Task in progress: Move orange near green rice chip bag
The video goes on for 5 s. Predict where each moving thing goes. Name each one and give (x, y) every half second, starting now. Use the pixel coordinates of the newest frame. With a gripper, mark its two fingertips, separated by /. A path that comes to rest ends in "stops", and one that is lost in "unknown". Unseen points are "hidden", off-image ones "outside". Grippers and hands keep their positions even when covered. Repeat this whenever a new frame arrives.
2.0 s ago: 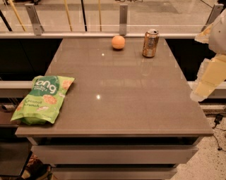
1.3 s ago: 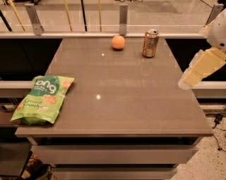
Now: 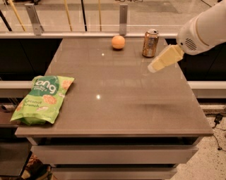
robot gripper with yellow fingers: (150, 69)/(180, 36) (147, 65)/(176, 35) (143, 61)/(172, 33) (137, 59)/(165, 33) (132, 57)/(157, 32) (126, 55)/(150, 31) (120, 52)/(144, 30) (115, 50)/(138, 30) (113, 48)/(134, 29) (112, 44)/(132, 28) (110, 43)/(130, 27)

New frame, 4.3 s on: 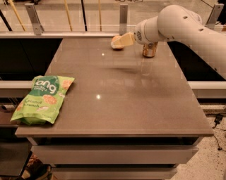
robot gripper with yellow fingers: (113, 45)/(132, 28) (111, 44)/(131, 27) (109, 43)/(129, 27) (107, 45)/(126, 29) (106, 46)/(124, 31) (107, 46)/(125, 31) (109, 45)/(126, 31) (108, 44)/(125, 30) (106, 44)/(122, 30) (109, 42)/(120, 34) (110, 42)/(119, 35)

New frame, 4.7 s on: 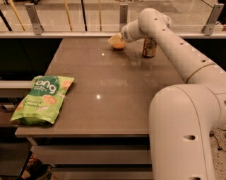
orange: (119, 43) (118, 42) (118, 42) (118, 42) (118, 42) (118, 42) (118, 39) (118, 34) (119, 32) (120, 35) (122, 37)
robot gripper with yellow fingers: (110, 42)/(119, 35) (110, 41)/(118, 35) (109, 41)/(117, 36) (109, 41)/(117, 36) (109, 41)/(117, 36) (109, 41)/(117, 36) (110, 38)/(117, 32) (110, 33)/(117, 27) (110, 31)/(118, 25) (111, 33)/(120, 27) (112, 35)/(121, 28)

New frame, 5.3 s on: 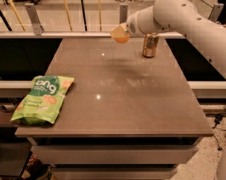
orange: (121, 35) (124, 31) (125, 35) (124, 42) (122, 50) (112, 58) (102, 66) (94, 74) (86, 83) (82, 88) (81, 89)
robot gripper with yellow fingers: (112, 33)/(120, 27) (113, 30)/(122, 22) (113, 34)/(123, 26) (112, 41)/(122, 32) (110, 49)/(120, 40) (100, 58)/(110, 49) (90, 67)/(100, 57) (81, 75)/(92, 65) (74, 84)/(85, 73) (69, 90)/(81, 78) (68, 90)/(80, 79)

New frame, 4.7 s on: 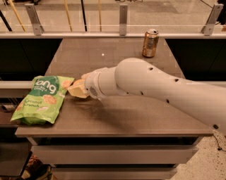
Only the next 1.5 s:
orange: (82, 89) (81, 89) (79, 90) (77, 90)
robot gripper with yellow fingers: (69, 90)/(81, 78) (68, 90)/(80, 79) (63, 97)/(83, 77) (58, 104)/(86, 75)

